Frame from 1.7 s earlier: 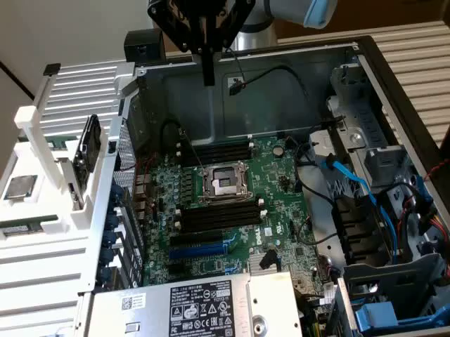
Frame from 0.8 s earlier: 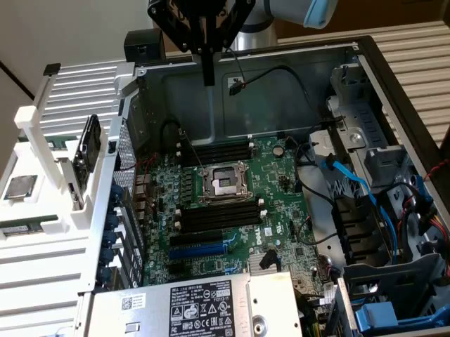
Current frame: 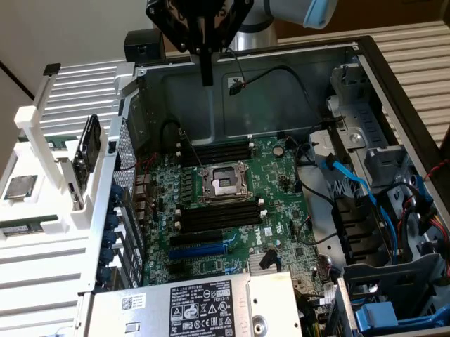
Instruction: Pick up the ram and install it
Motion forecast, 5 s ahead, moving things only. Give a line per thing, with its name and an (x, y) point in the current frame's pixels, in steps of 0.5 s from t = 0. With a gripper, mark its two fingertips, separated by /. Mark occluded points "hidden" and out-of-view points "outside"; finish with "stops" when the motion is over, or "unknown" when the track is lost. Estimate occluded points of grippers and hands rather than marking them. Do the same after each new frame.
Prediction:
black robot gripper: (205, 85)/(211, 84) (199, 86)/(205, 85) (193, 87)/(199, 86) (188, 88)/(193, 87) (179, 89)/(184, 88) (159, 91)/(165, 90) (140, 93)/(145, 93) (121, 95)/(126, 95) (101, 98)/(107, 97) (85, 99)/(90, 98) (68, 100)/(74, 99)

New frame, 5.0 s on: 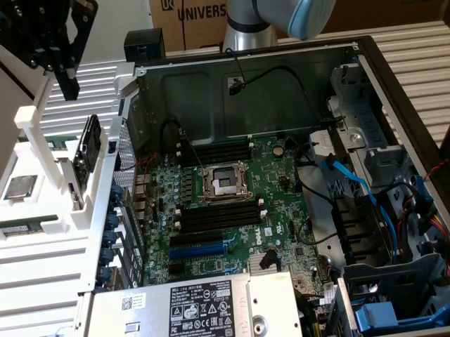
black robot gripper: (68, 100)/(74, 99) (53, 99)/(59, 99) (44, 99)/(50, 98) outside outside outside outside outside outside outside outside

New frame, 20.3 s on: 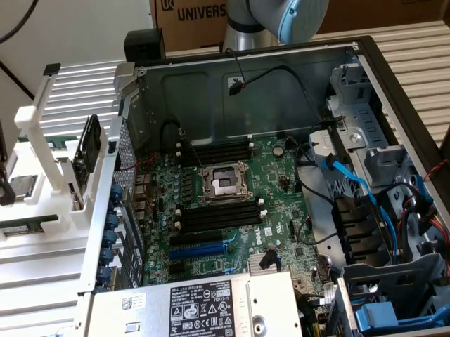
black robot gripper: (7, 204)/(8, 199) (11, 209)/(12, 204) (14, 212)/(16, 208) (17, 215)/(18, 211) (17, 215)/(18, 211) (17, 215)/(18, 211) (17, 217)/(19, 209) (16, 221)/(20, 206) (16, 222)/(20, 207) (17, 223)/(21, 209) (18, 226)/(21, 212)

